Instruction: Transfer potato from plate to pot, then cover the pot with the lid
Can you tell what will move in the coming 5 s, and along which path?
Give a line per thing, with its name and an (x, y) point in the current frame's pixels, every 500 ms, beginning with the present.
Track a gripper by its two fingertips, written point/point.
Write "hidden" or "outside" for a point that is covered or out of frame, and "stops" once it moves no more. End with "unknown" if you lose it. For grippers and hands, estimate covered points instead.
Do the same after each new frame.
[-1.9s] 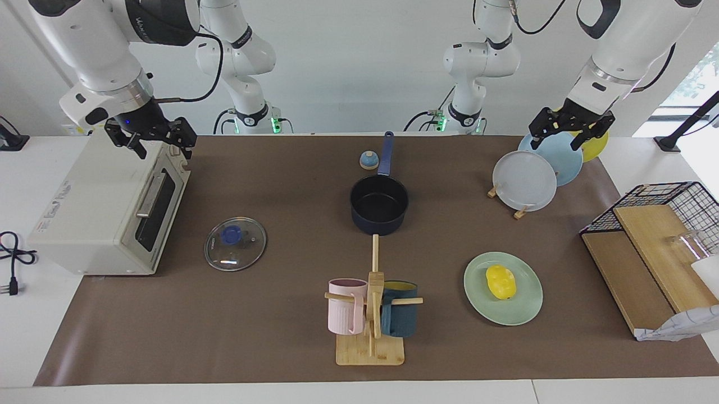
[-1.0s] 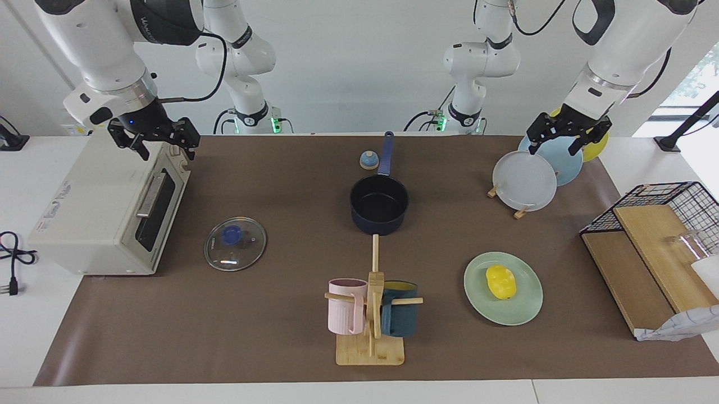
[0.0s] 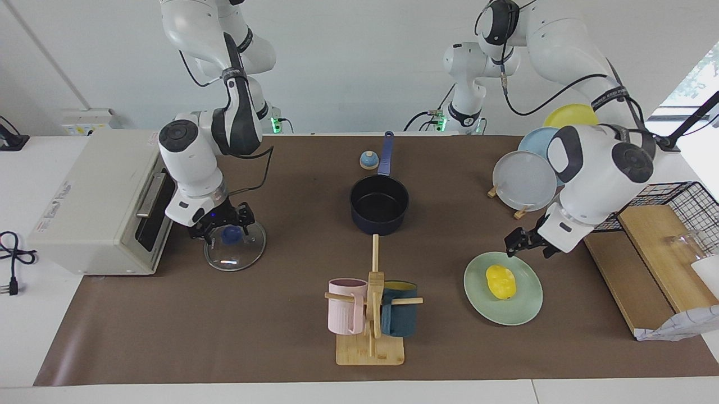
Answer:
yellow potato: (501, 282) (501, 282) (502, 284) (505, 284) (478, 261) (428, 221) (389, 195) (384, 202) stops
glass lid with blue knob: (235, 244) (235, 244) (235, 244) (243, 240) (255, 236) (265, 233) (272, 231) (272, 231) (270, 230) (267, 227) (266, 224)
robot's left gripper: (509, 257)/(542, 258) (496, 281)/(530, 282) (492, 282)/(525, 283) (491, 283)/(519, 284) (505, 269)/(528, 268) (444, 195)/(468, 193) (378, 195)/(399, 195) (370, 205)/(390, 206) (369, 205)/(388, 206) (367, 206)/(386, 207) (368, 203)/(398, 204)
robot's right gripper: (212, 243)/(245, 234) (216, 244)/(248, 235) (220, 243)/(244, 236) (231, 239)/(251, 233) (257, 229)/(278, 222) (256, 229)/(277, 223) (261, 229)/(282, 221) (261, 229)/(282, 222) (260, 230)/(281, 222) (253, 223)/(276, 216) (253, 223)/(275, 216)

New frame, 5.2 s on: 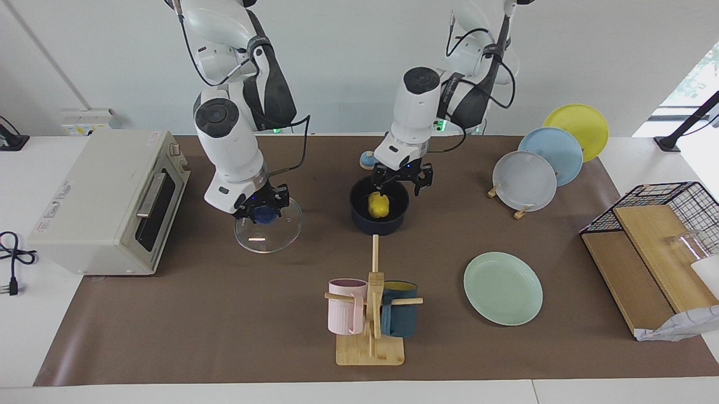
glass lid with blue knob: (267, 223) (317, 205) (364, 188) (377, 191) (376, 193) stops
robot's left gripper: (381, 195)/(413, 195) (477, 167)/(514, 166) (540, 159)/(577, 162) (539, 142)/(577, 144) (539, 142)/(577, 144) (539, 139)/(577, 141) stops
robot's right gripper: (258, 220)/(280, 214) (322, 193)/(344, 191) (354, 185)/(374, 183) (369, 184)/(388, 182) (368, 190)/(388, 188) (368, 189)/(388, 188) (370, 191)/(390, 189) stops

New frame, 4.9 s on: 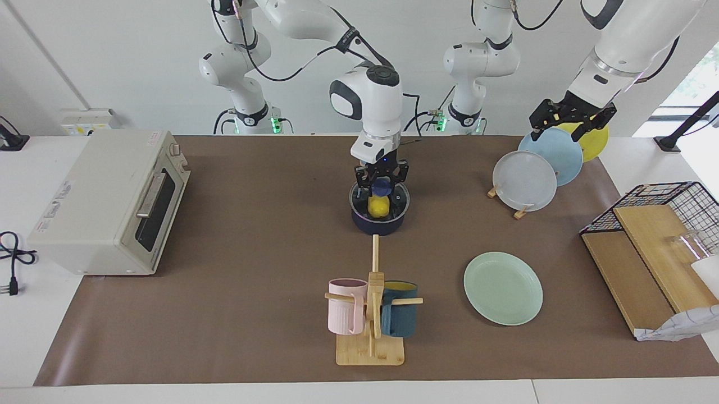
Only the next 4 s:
robot's right gripper: (371, 196)/(391, 193) (355, 200)/(386, 198) (323, 189)/(359, 188) (260, 169)/(300, 167) (190, 156)/(231, 155) (164, 161)/(204, 161) (169, 160)/(210, 159) (162, 156)/(202, 156) (161, 155)/(202, 154)

